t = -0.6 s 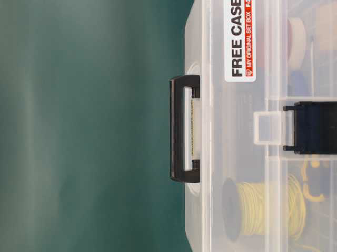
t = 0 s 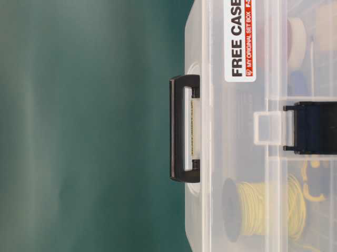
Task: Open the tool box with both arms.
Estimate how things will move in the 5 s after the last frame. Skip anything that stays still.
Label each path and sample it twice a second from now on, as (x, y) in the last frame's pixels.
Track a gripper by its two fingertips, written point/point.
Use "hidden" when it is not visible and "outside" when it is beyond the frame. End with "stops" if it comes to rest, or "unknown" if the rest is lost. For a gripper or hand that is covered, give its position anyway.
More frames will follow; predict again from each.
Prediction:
translucent plastic toolbox lid: (227, 127) (227, 127) (227, 127) (227, 127) (226, 126) (217, 127) (192, 127) (180, 128) (169, 128) (165, 128) (163, 128)

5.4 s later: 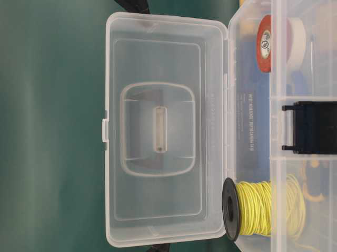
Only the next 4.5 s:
translucent plastic toolbox lid: (165, 129) (166, 129) (185, 129) stops
right gripper: (136, 13)/(148, 14) (144, 17)/(155, 17) (151, 3)/(155, 2) outside (152, 2)/(156, 1) outside outside outside outside outside

